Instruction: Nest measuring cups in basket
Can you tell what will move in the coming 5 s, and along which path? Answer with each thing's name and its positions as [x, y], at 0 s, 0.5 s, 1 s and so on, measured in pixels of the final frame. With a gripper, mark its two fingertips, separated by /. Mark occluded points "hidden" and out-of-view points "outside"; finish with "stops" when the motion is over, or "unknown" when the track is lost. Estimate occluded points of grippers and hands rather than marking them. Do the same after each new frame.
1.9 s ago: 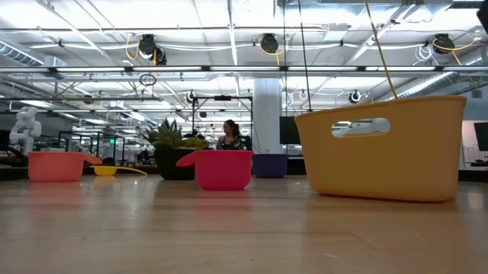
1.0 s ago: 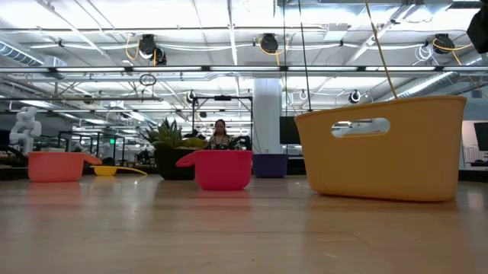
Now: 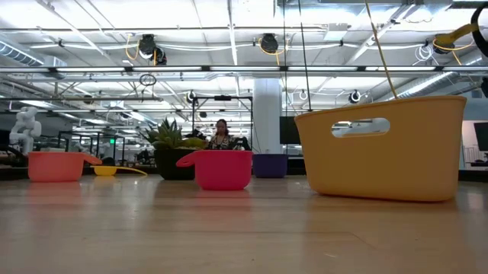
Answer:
teal measuring cup: hidden hidden [480, 33] [322, 21] [283, 61] [238, 82] [225, 91] [229, 102] [231, 112] [224, 99] [211, 70]
green measuring cup: hidden hidden hidden hidden hidden hidden hidden hidden [235, 114] [227, 97] [215, 68]
blue measuring cup: hidden hidden hidden hidden hidden hidden hidden hidden [236, 112] [229, 95] [217, 67]
robot's left gripper: outside outside outside outside outside outside outside outside outside outside [160, 7]/[155, 9]
robot's right gripper: outside outside outside [309, 15]/[309, 15] [266, 52]/[265, 51] [224, 78]/[223, 77] [203, 68]/[201, 67] [206, 86]/[205, 85] [205, 94]/[204, 93] [201, 89]/[200, 88] [193, 55]/[192, 53]

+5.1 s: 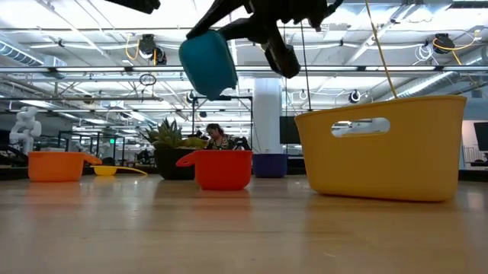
teal measuring cup: [208, 64] [204, 52] [197, 44] [198, 42] [203, 36] [207, 30] [208, 29] [207, 31] [210, 29] [217, 24] [220, 29]
green measuring cup: [212, 62] [208, 50] [201, 43] [201, 43] hidden hidden hidden hidden hidden hidden hidden
robot's left gripper: [161, 8]/[155, 13] [180, 37]/[157, 45] [205, 44]/[183, 57] [212, 58]/[201, 64] [206, 63]/[203, 64] [209, 59]/[207, 61] [209, 53]/[207, 54] [196, 58]/[194, 60] [200, 50]/[200, 51] [206, 43]/[206, 44] [211, 48]/[211, 49]
robot's right gripper: [192, 44]/[190, 42] [185, 24]/[184, 21] [182, 17]/[181, 14] [181, 15]/[180, 12] [180, 12]/[178, 9] [184, 9]/outside [196, 21]/[188, 1] [206, 36]/[199, 19] [253, 30]/[253, 18] [298, 2]/outside [311, 46]/[312, 47]

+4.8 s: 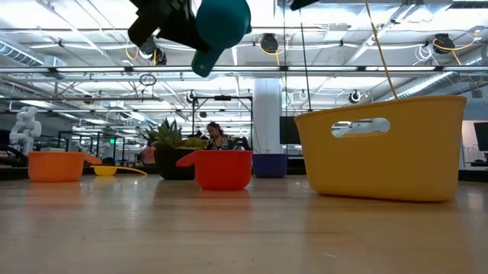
red measuring cup: [220, 169] [220, 169] [220, 169] [220, 169] [221, 169] [223, 169] [225, 169] [204, 169] stops
teal measuring cup: [221, 26] [218, 33] [222, 69] [226, 105] [226, 124] [224, 151] [226, 156] [207, 158] stops
green measuring cup: hidden hidden hidden [230, 108] [228, 120] [225, 148] [226, 152] [208, 155] stops
blue measuring cup: hidden hidden hidden hidden hidden [225, 143] [226, 148] [208, 149] stops
robot's left gripper: [211, 47]/[211, 49] [209, 53]/[209, 55] [215, 85]/[215, 88] [211, 106]/[211, 109] [206, 132]/[206, 135] [205, 135]/[206, 147] [201, 135]/[199, 157] [186, 134]/[180, 151] [167, 138]/[158, 156] [179, 145]/[165, 164] [174, 148]/[163, 166]
robot's right gripper: [291, 12]/[296, 9] [369, 77]/[368, 81] [438, 125]/[435, 124] [454, 128]/[452, 127] [450, 123]/[450, 124] [449, 123]/[449, 124] [448, 123]/[448, 124] [448, 123]/[448, 124] [447, 123]/[447, 124] [444, 122]/[444, 124] [370, 92]/[367, 98]

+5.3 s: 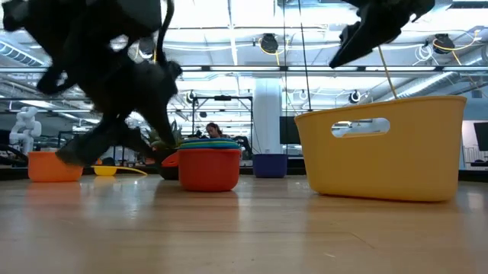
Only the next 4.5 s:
robot's left gripper: [175, 145]/[162, 161] [156, 112]/[141, 118] [137, 117]/[120, 124] [179, 99]/[162, 103] [207, 115]/[174, 121] [209, 134]/[170, 143] [210, 138]/[168, 145] [213, 152]/[169, 159] [210, 165]/[171, 173] [191, 167]/[171, 171]
robot's right gripper: [338, 59]/[331, 65] [341, 59]/[334, 66] [343, 61]/[337, 69] [345, 62]/[339, 71] [354, 58]/[346, 69] [353, 57]/[345, 68] [361, 61]/[350, 71] stops

